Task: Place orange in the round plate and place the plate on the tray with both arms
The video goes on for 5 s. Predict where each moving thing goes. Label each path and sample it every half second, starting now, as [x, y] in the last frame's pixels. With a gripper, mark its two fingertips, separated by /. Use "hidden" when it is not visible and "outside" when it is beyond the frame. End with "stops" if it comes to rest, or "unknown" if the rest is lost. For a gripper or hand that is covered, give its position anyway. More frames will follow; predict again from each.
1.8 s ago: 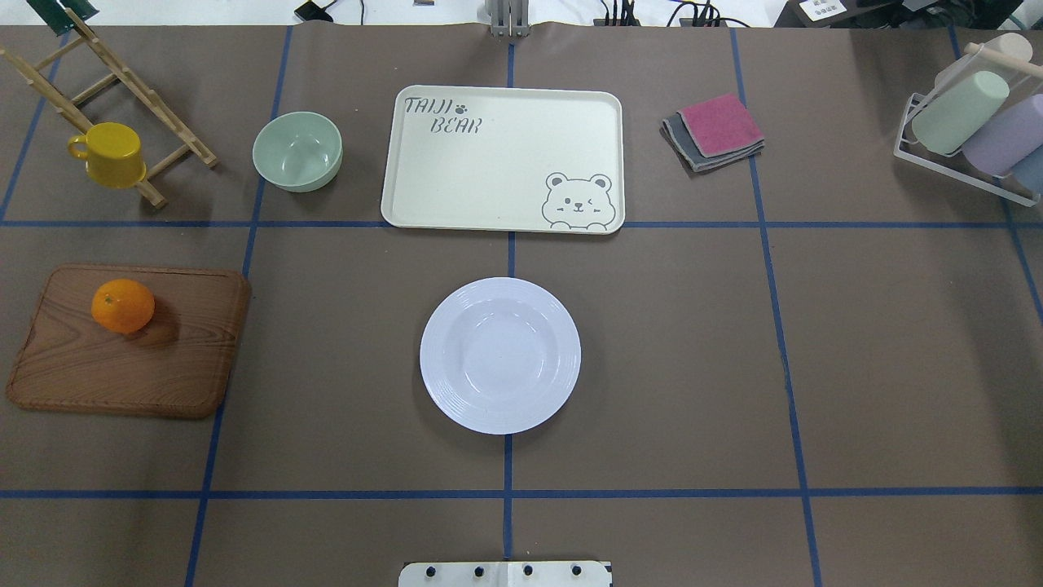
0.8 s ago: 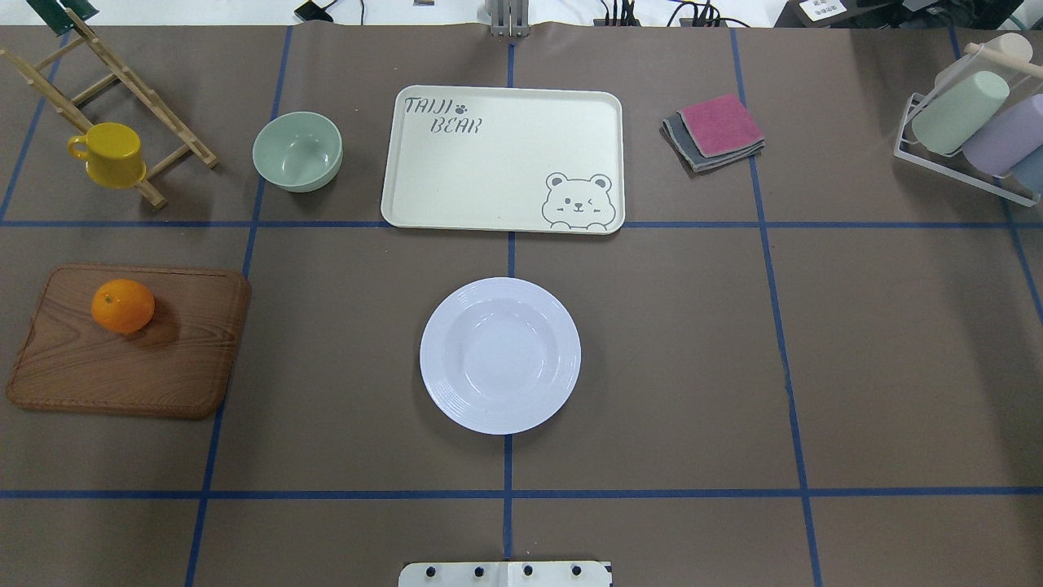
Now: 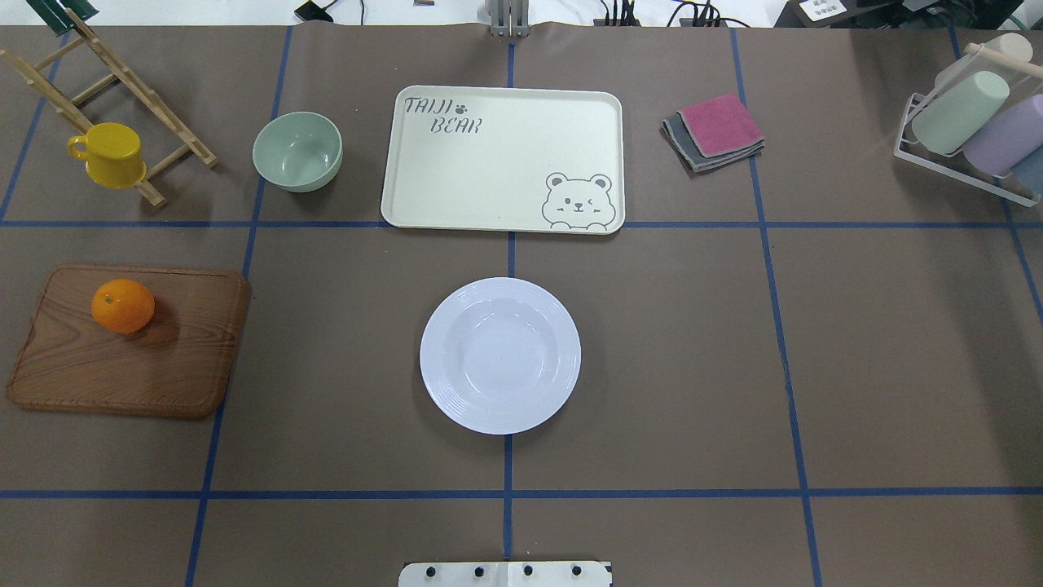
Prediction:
orange: [124, 307] [124, 307] [124, 307] [124, 307] [124, 307] [128, 308] [143, 298] [241, 274] [377, 287] [472, 322] [512, 344]
robot's left gripper: outside outside/[43, 260] [46, 278]/[105, 291] [70, 293]/[129, 308] [95, 287]/[152, 302] [105, 296]/[159, 311] [125, 292]/[171, 306] [214, 249]/[266, 258] [359, 283]/[412, 283] [470, 329]/[521, 325] [489, 342]/[538, 339]

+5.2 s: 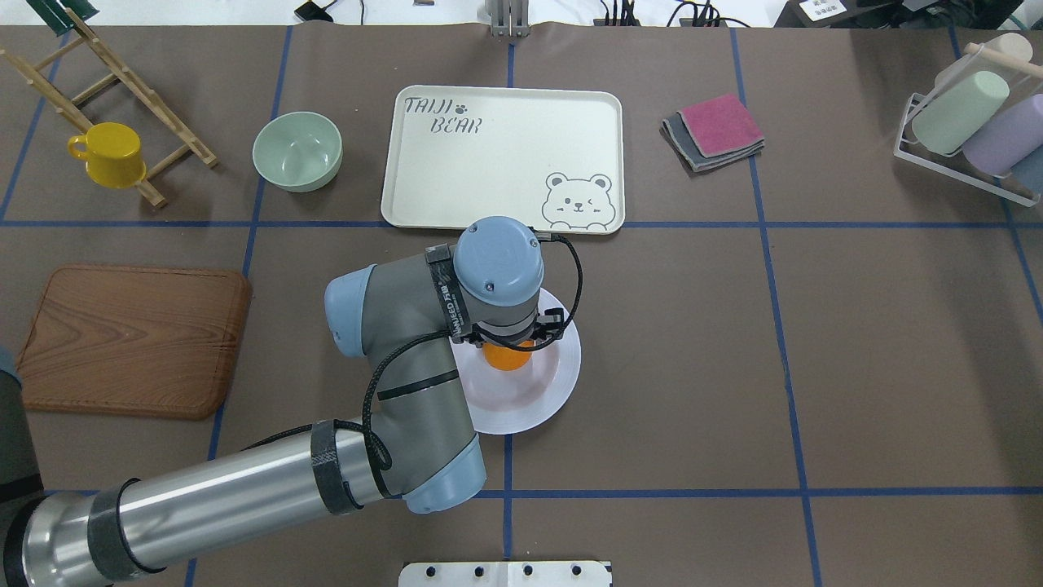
robot's left gripper: [483, 340]/[536, 339] [450, 302]/[516, 309] [260, 215]/[326, 240] outside/[36, 189] outside outside outside outside stops
robot's right gripper: outside outside outside [1026, 236]/outside [850, 243]/[899, 255] [727, 286]/[774, 313] [613, 340]/[653, 372] [575, 377]/[610, 403] [567, 383]/[600, 406] [537, 367]/[566, 388] [536, 361]/[560, 379]

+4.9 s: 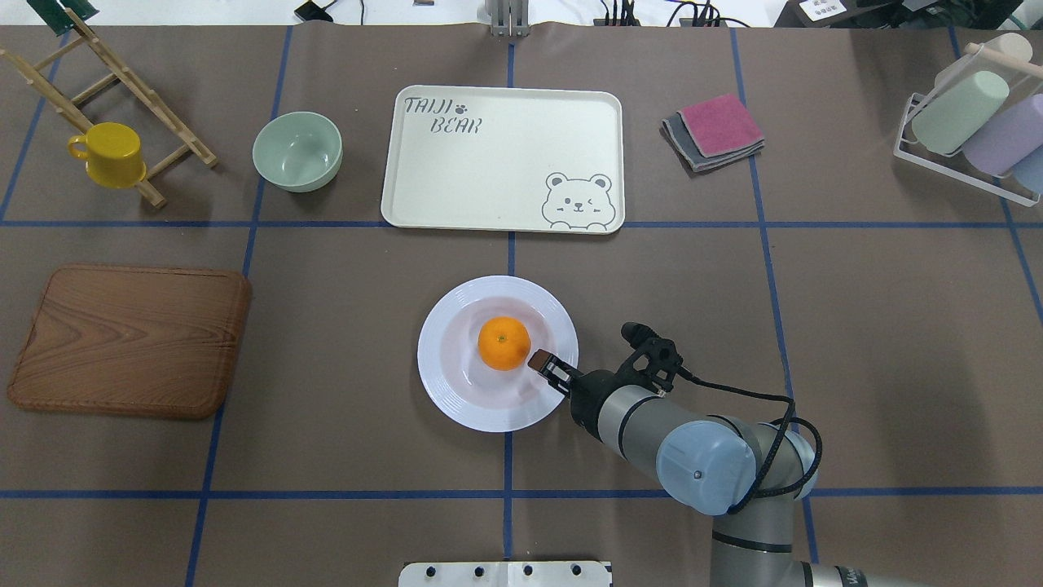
orange: [504, 342] [496, 322] [488, 303] [480, 229] [472, 155] [494, 113] [503, 121] [513, 129] stops
white round plate: [497, 352] [490, 337] [489, 319] [483, 244] [477, 170] [497, 128] [503, 135] [508, 142] stops
robot's right gripper: [536, 361]/[561, 379] [544, 354]/[553, 362] [539, 324]/[543, 327] [524, 248]/[526, 250] [518, 176]/[520, 179] [539, 145]/[540, 148] [543, 159]/[554, 174] [570, 175]/[622, 200] [725, 145]/[789, 146] [957, 161]/[1016, 139] outside

